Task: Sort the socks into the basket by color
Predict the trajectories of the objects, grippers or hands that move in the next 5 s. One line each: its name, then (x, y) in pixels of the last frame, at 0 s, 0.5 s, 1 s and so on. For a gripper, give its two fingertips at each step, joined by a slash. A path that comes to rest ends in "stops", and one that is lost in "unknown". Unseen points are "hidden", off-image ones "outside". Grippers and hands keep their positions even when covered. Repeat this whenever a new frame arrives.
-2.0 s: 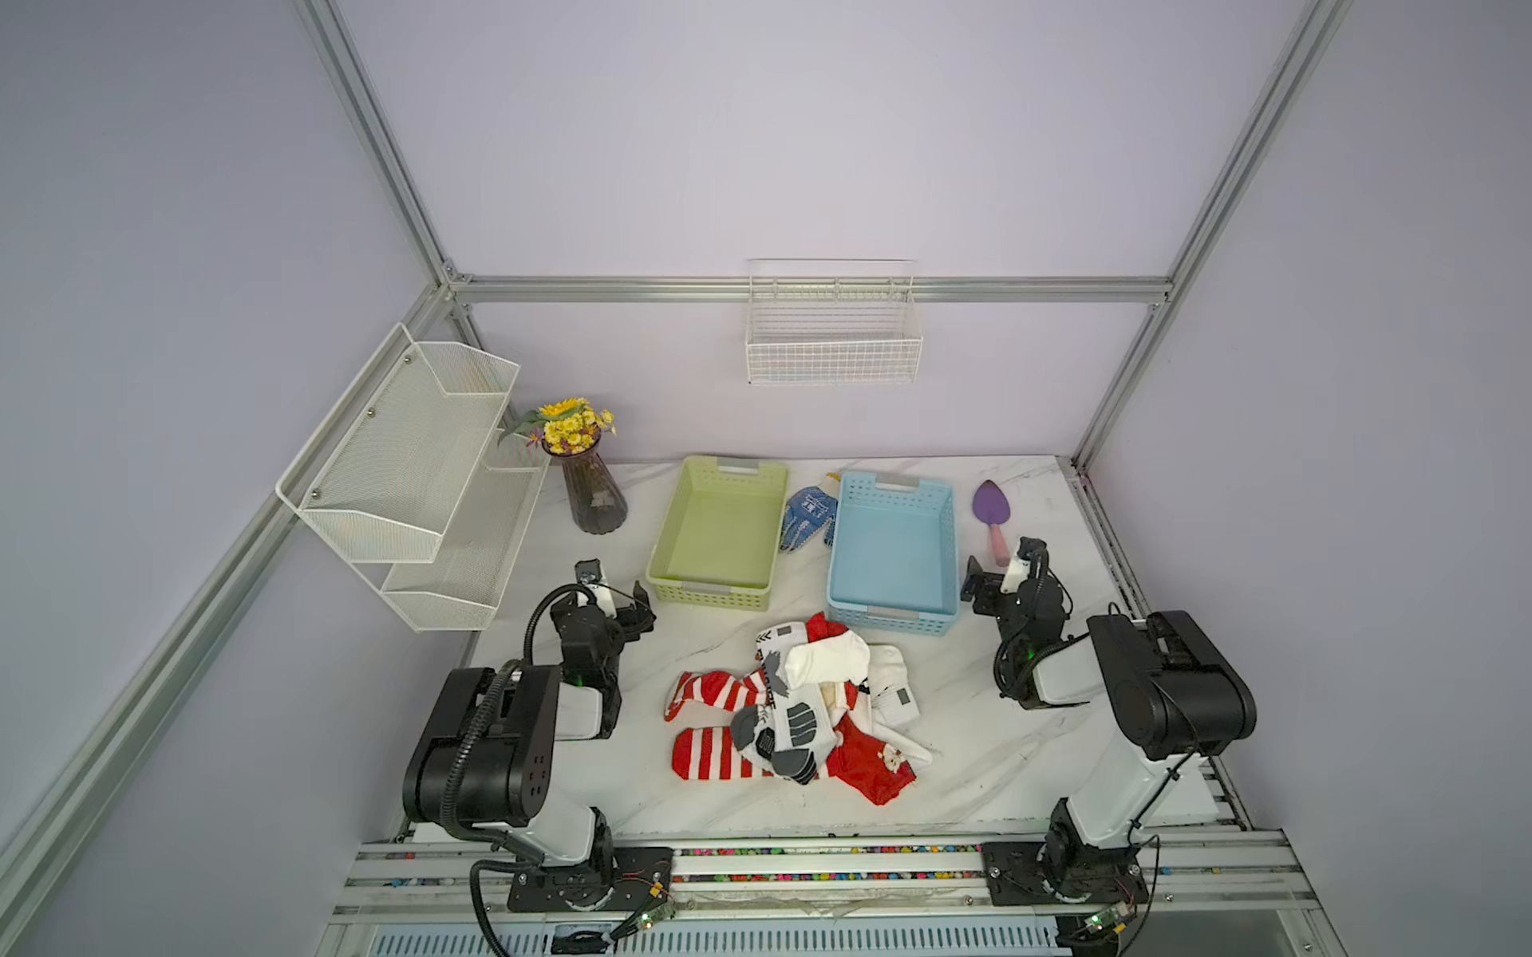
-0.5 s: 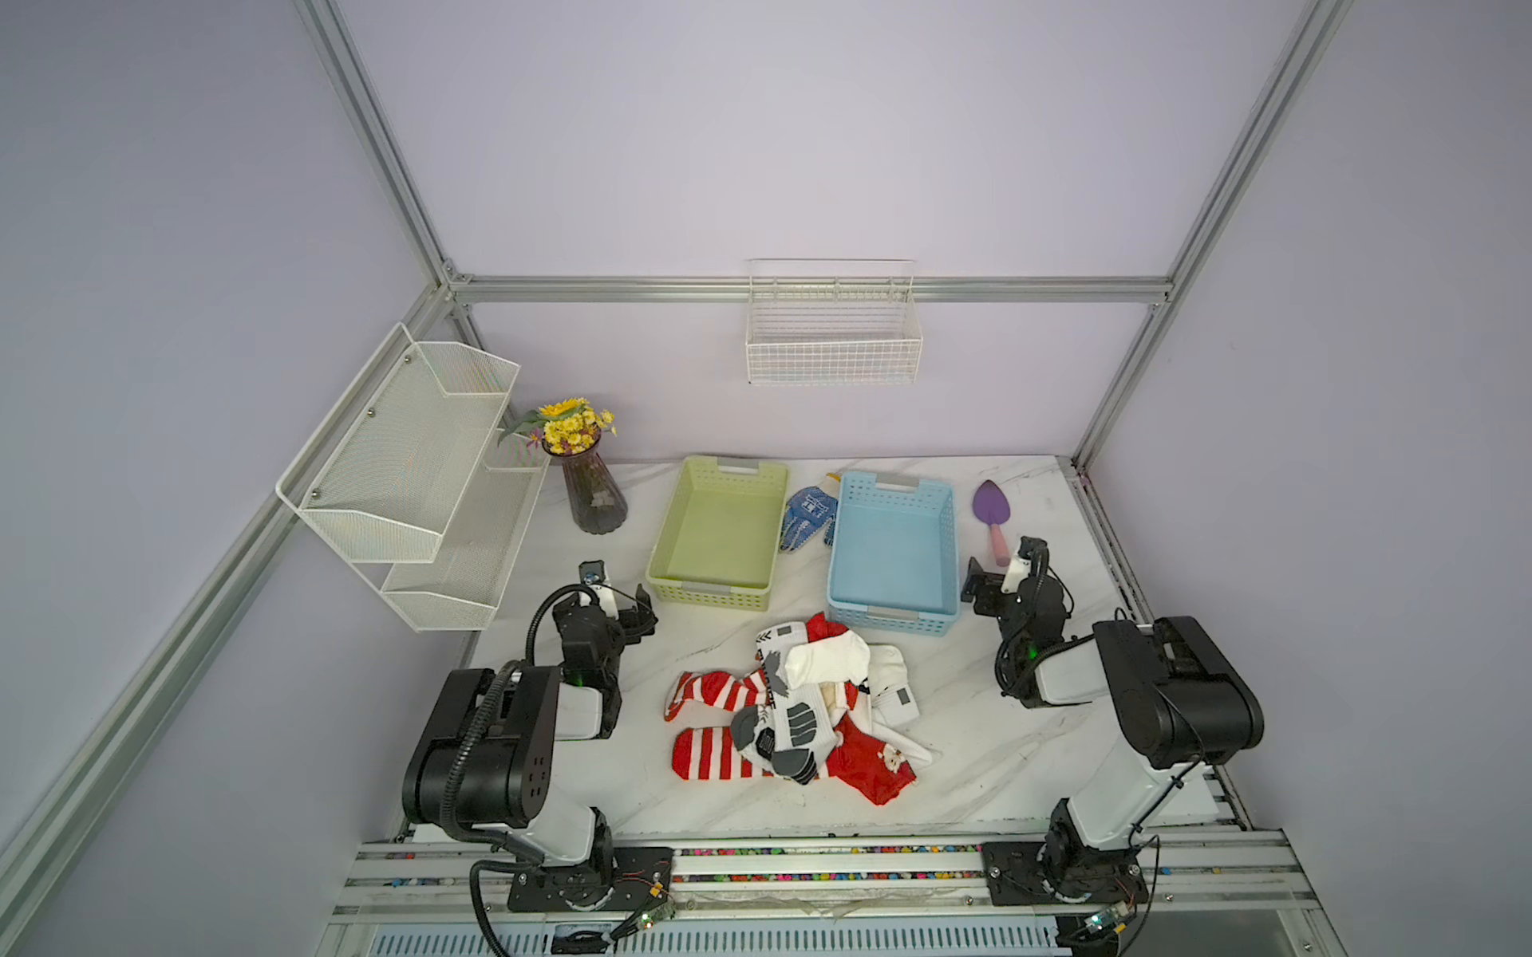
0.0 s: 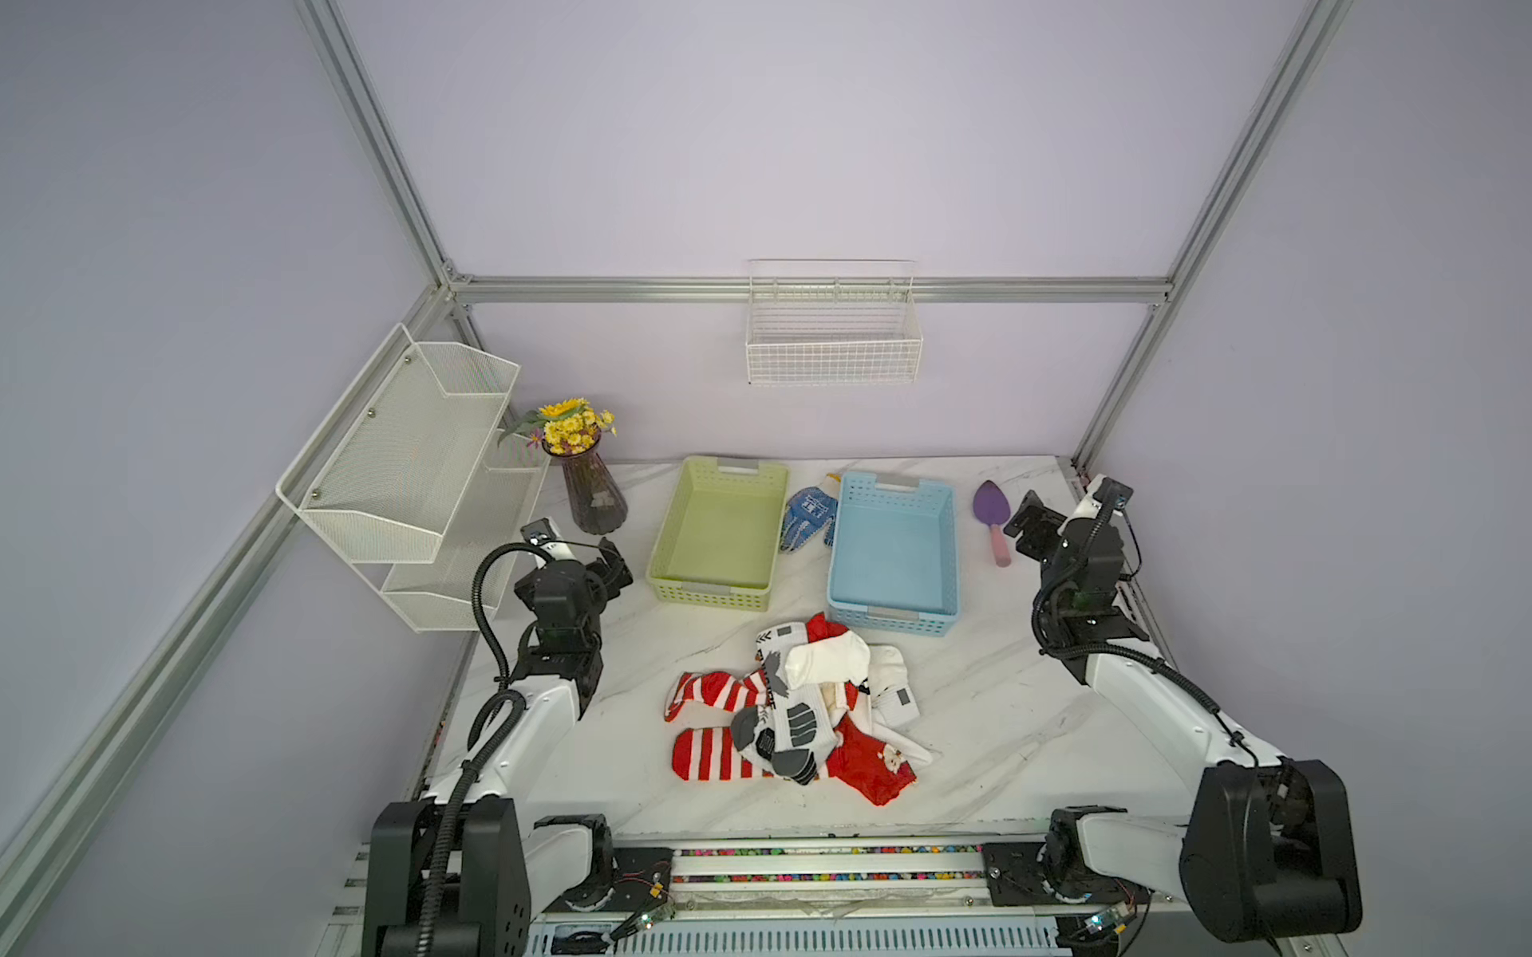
plain white sock: (826, 660) (826, 660) (826, 660) hidden hidden hidden hidden (823, 617) (848, 580) (867, 553) (871, 553)
robot's left gripper: (546, 566)/(606, 542) (592, 547)/(647, 525) (614, 535)/(672, 521) (622, 545)/(681, 535) (628, 530)/(687, 526) (635, 521)/(694, 524) (638, 522)/(696, 525) (649, 523)/(705, 529) stops
robot's right gripper: (1029, 494)/(1085, 521) (988, 508)/(1038, 529) (882, 571)/(939, 575) (807, 641)/(842, 635) (786, 679)/(819, 671) (797, 677)/(815, 673) (804, 669)/(806, 669) (827, 624)/(828, 624) (857, 573)/(858, 573) (880, 551)/(881, 551) (877, 560)/(878, 560)

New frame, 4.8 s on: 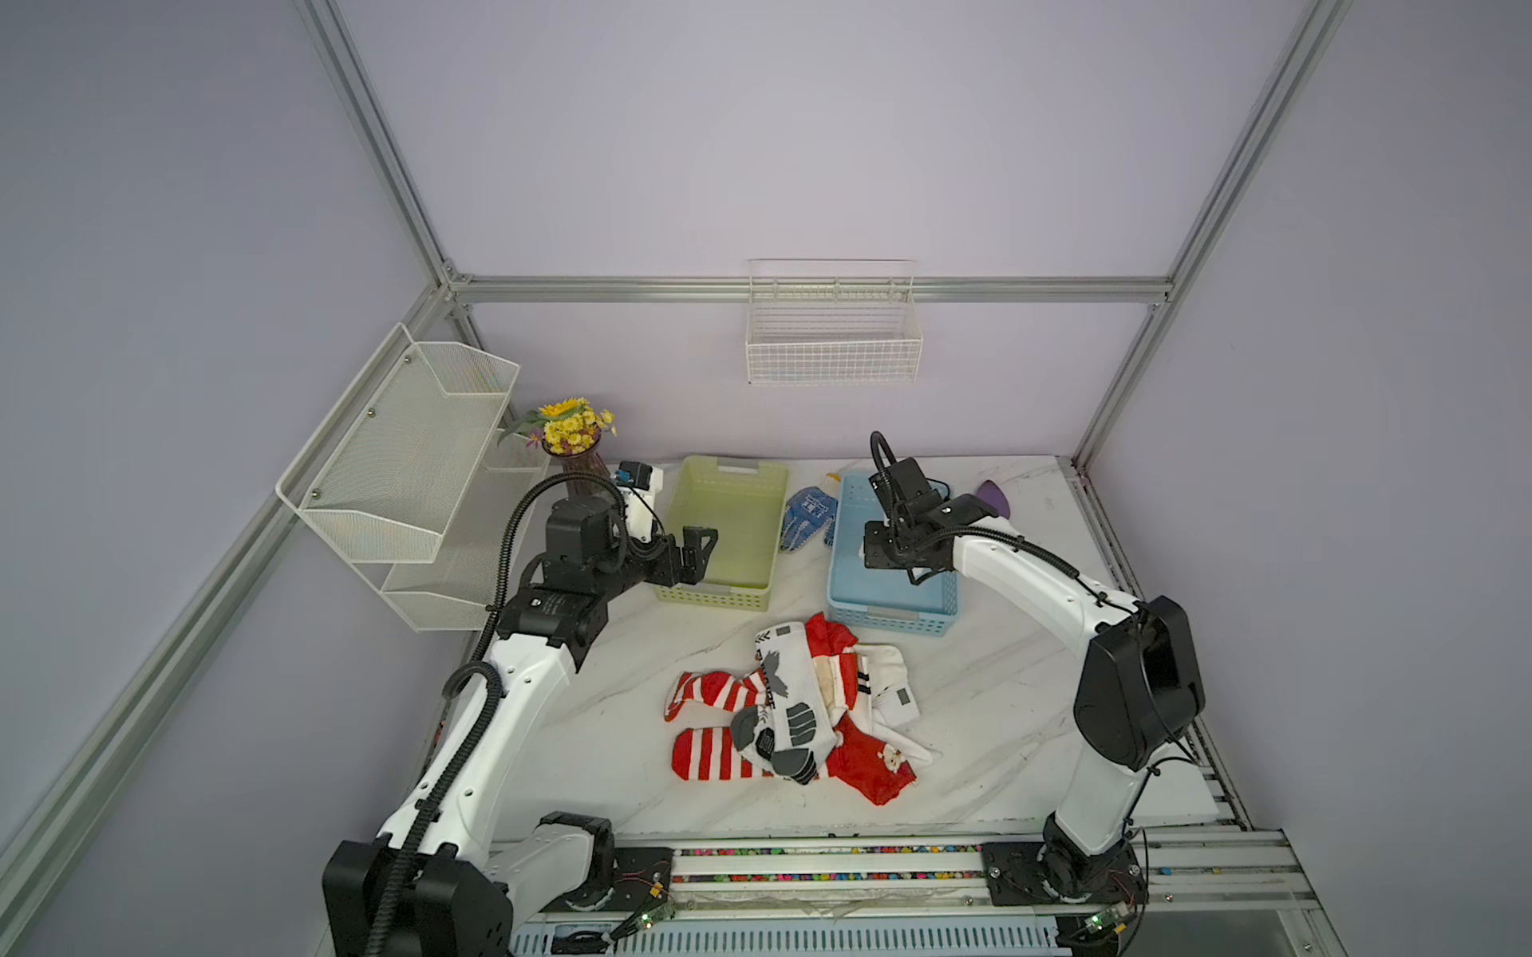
robot's right gripper: (881, 551)/(882, 552) (873, 569)/(874, 569) (866, 575)/(869, 575) (859, 577)/(870, 578) (858, 572)/(876, 573) (874, 572)/(897, 575) (848, 687)/(880, 691) (821, 738)/(858, 741) (807, 738)/(836, 741) (808, 737)/(820, 739) (796, 723)/(800, 724)

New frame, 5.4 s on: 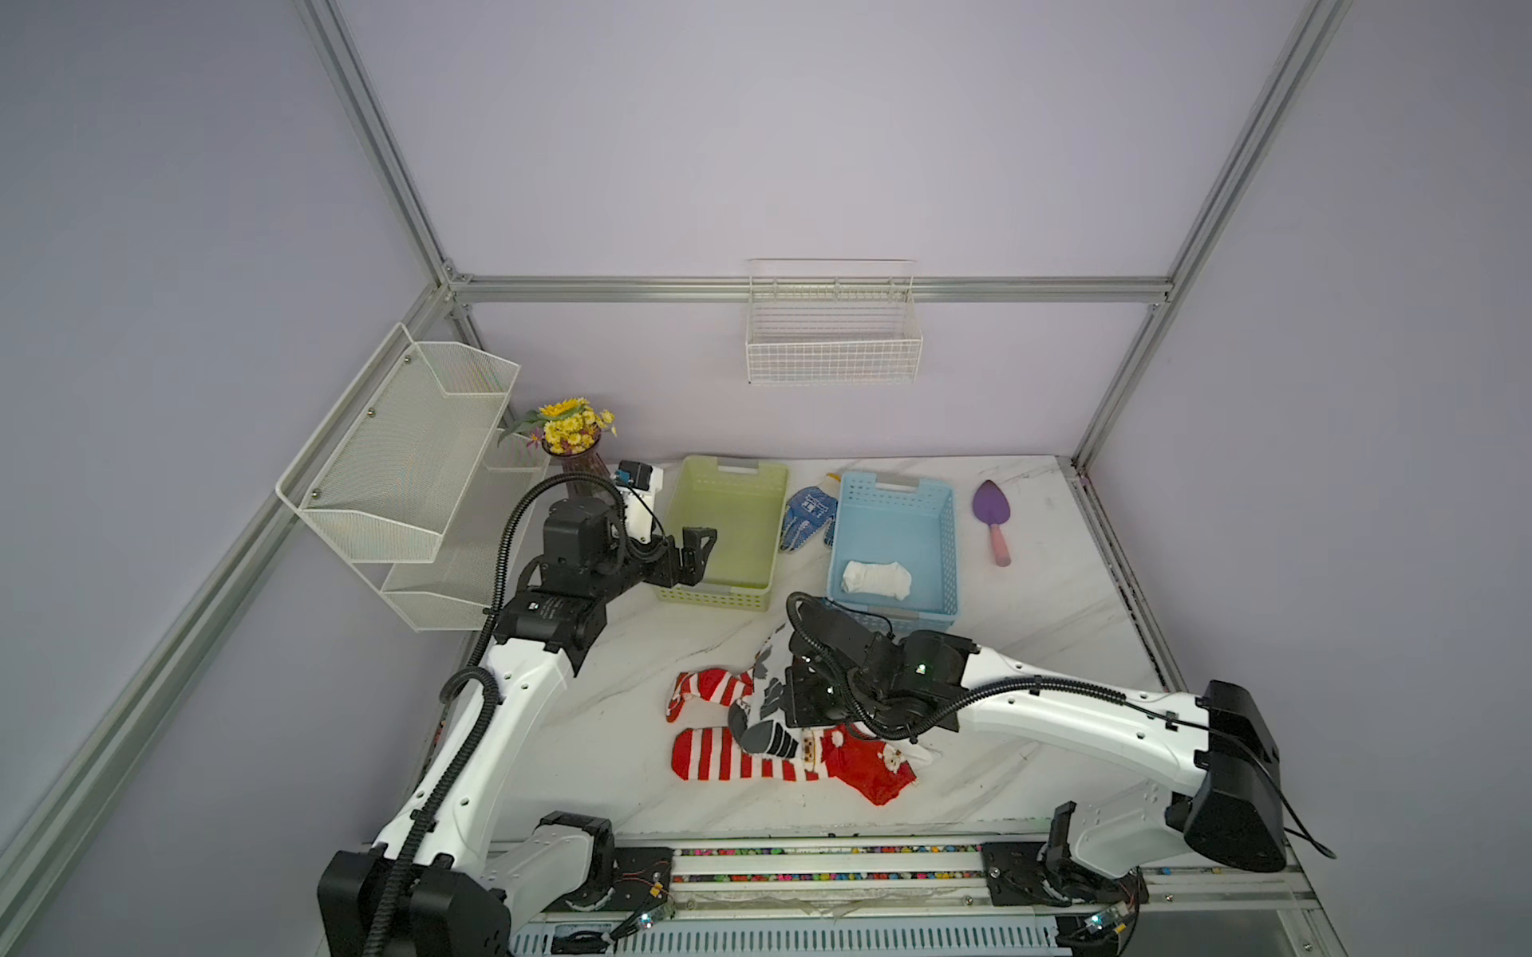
white sock with gray patches: (771, 701) (787, 651) (813, 593) (851, 539) (873, 519) (869, 519) (859, 522) (866, 545) (873, 549) (879, 553) (886, 557)
robot's right gripper: (782, 702)/(786, 702) (793, 645)/(796, 645) (820, 581)/(823, 582) (866, 515)/(869, 516) (890, 494)/(892, 495) (871, 488)/(873, 489) (868, 501)/(870, 502) (871, 531)/(873, 531) (882, 549)/(884, 549) (898, 556)/(901, 557) (905, 561)/(917, 566)

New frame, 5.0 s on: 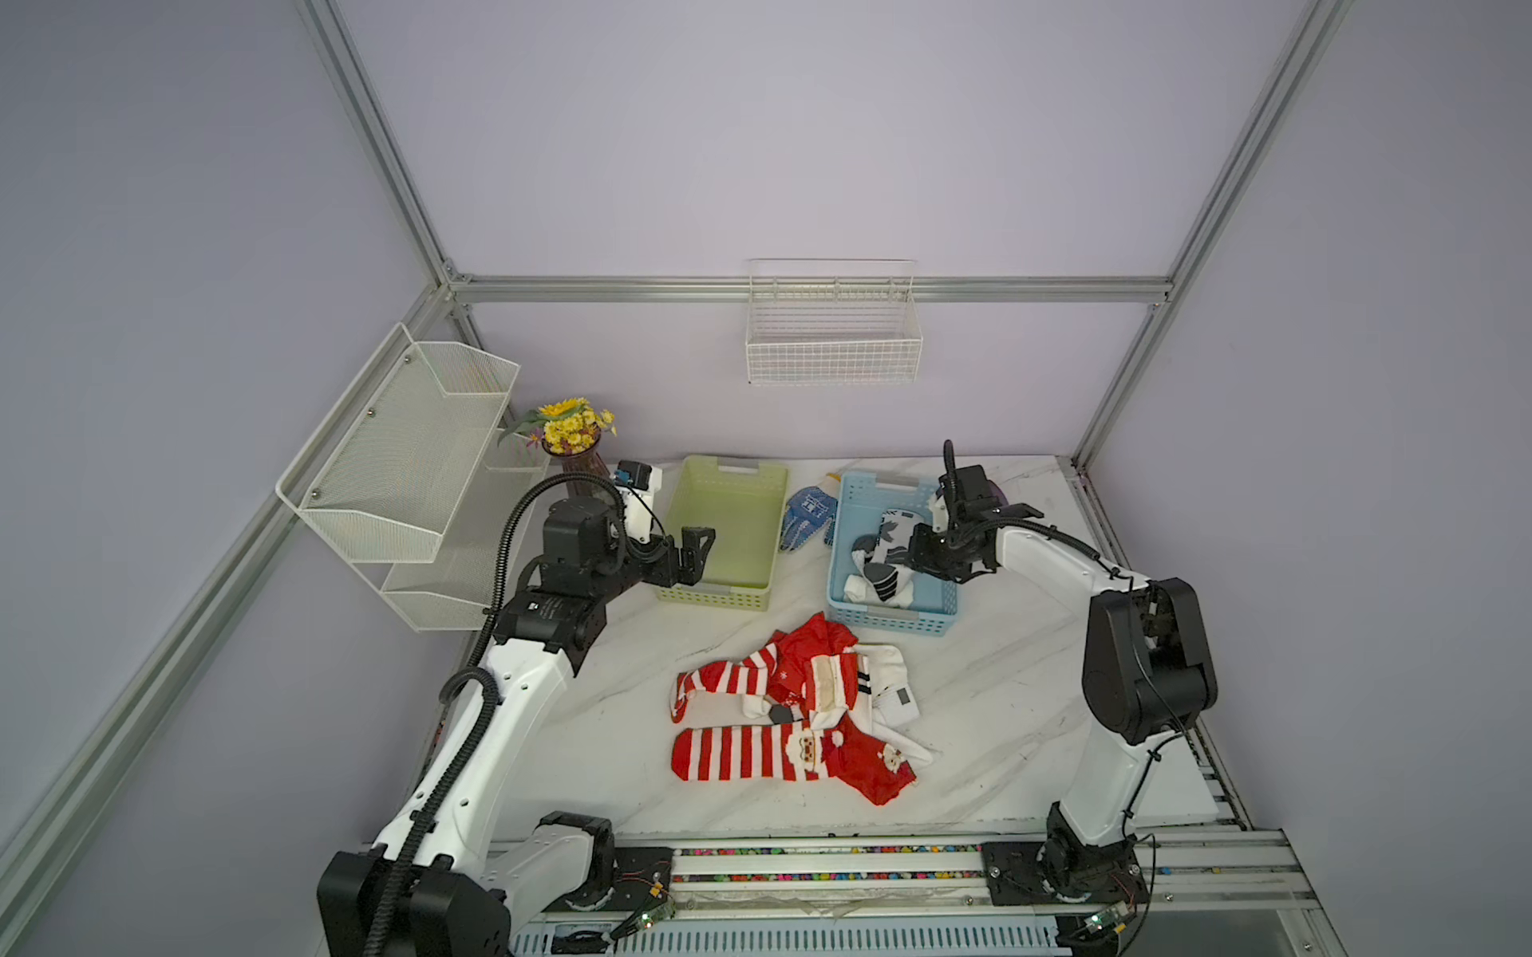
red and white striped sock: (728, 679) (728, 679) (728, 679) (728, 679) (728, 679) (728, 679) (728, 679) (728, 679) (733, 679) (739, 670) (751, 636)
robot's left gripper: (656, 523)/(713, 534) (656, 523)/(713, 534) (656, 524)/(713, 535) (659, 536)/(717, 547) (665, 613)/(728, 619) (653, 660)/(717, 652) (663, 686)/(720, 674) (676, 695)/(715, 685) (695, 683)/(705, 680) (704, 666)/(710, 665) (725, 627)/(730, 626)

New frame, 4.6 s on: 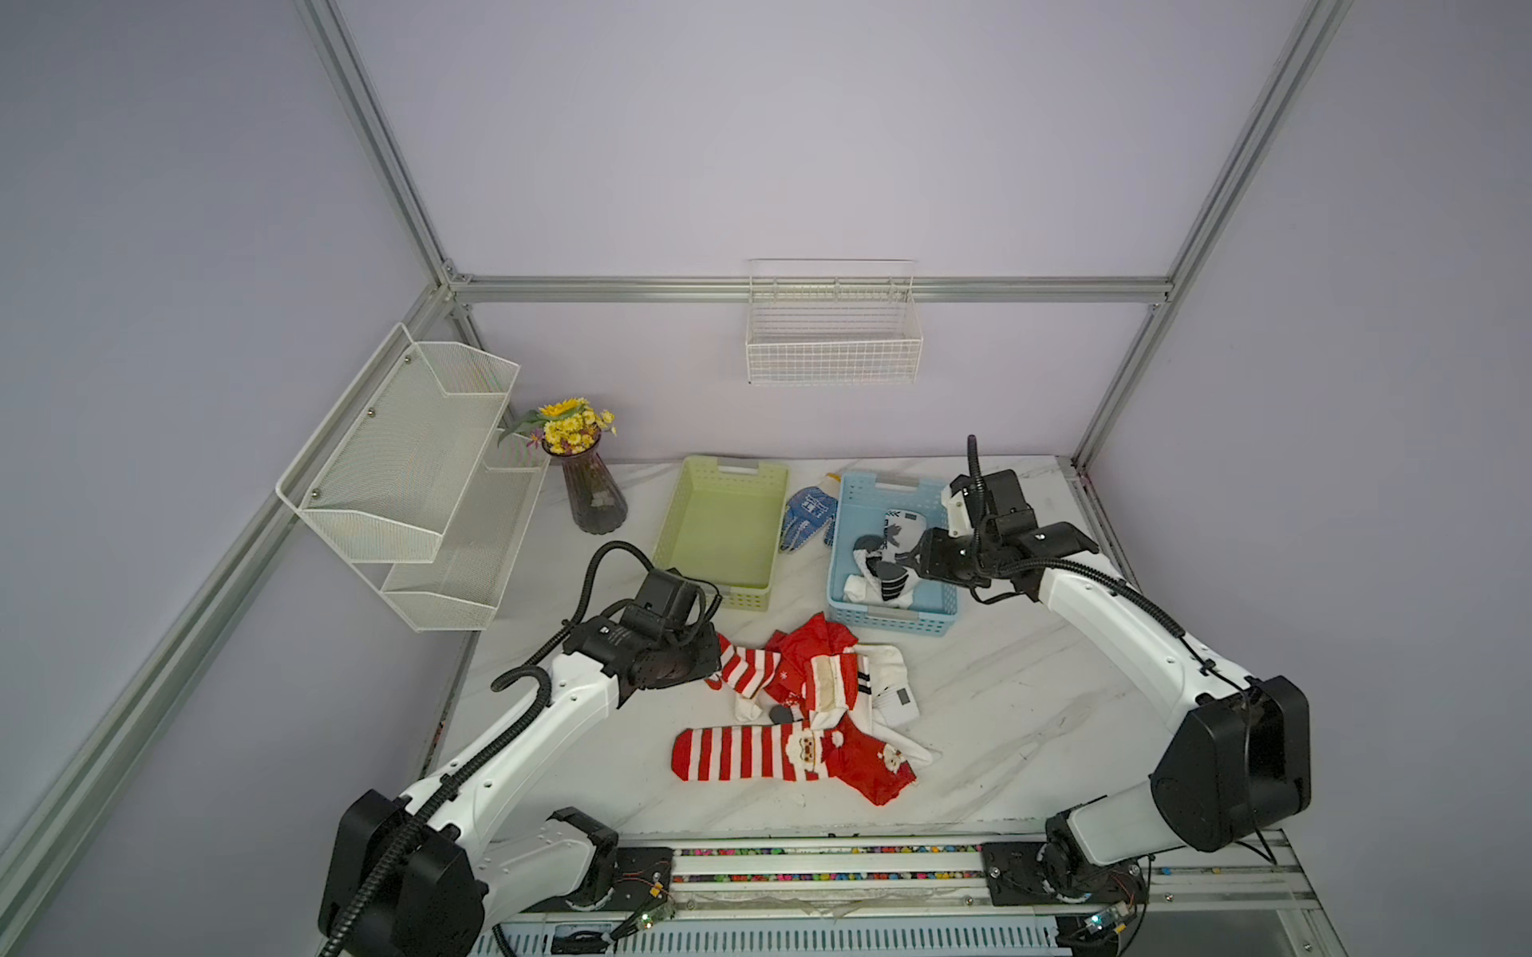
red and white striped sock: (740, 668) (753, 628) (752, 591) (741, 555) (730, 519) (730, 532) (730, 544) (729, 552) (728, 565) stops
robot's left gripper: (707, 658)/(713, 657) (730, 615)/(735, 614) (753, 561)/(758, 560) (729, 517)/(734, 516) (709, 510)/(714, 509) (712, 522)/(717, 521) (712, 533)/(718, 531) (702, 538)/(713, 536) (695, 542)/(717, 536) (686, 536)/(722, 528) (720, 570)/(764, 567)

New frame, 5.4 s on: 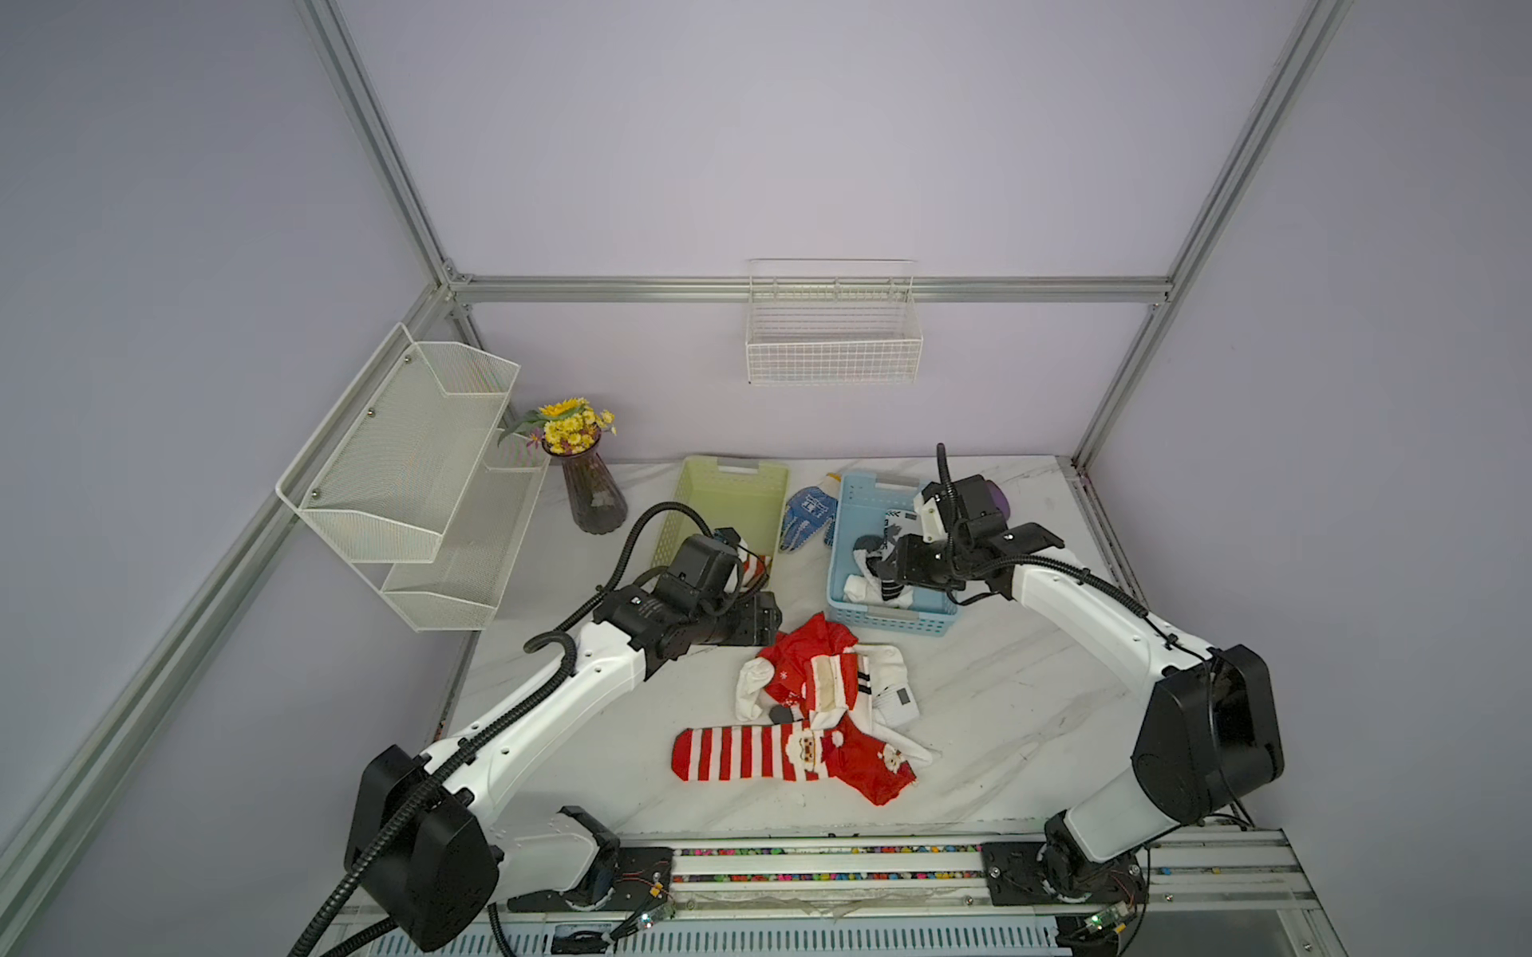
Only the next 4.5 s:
robot's left gripper: (734, 620)/(781, 620) (775, 674)/(821, 681) (813, 673)/(852, 682) (819, 678)/(850, 685) (830, 681)/(843, 684) (837, 681)/(839, 682) (847, 665)/(849, 665) (853, 657)/(855, 658) (856, 652)/(858, 653) (846, 640)/(848, 641)

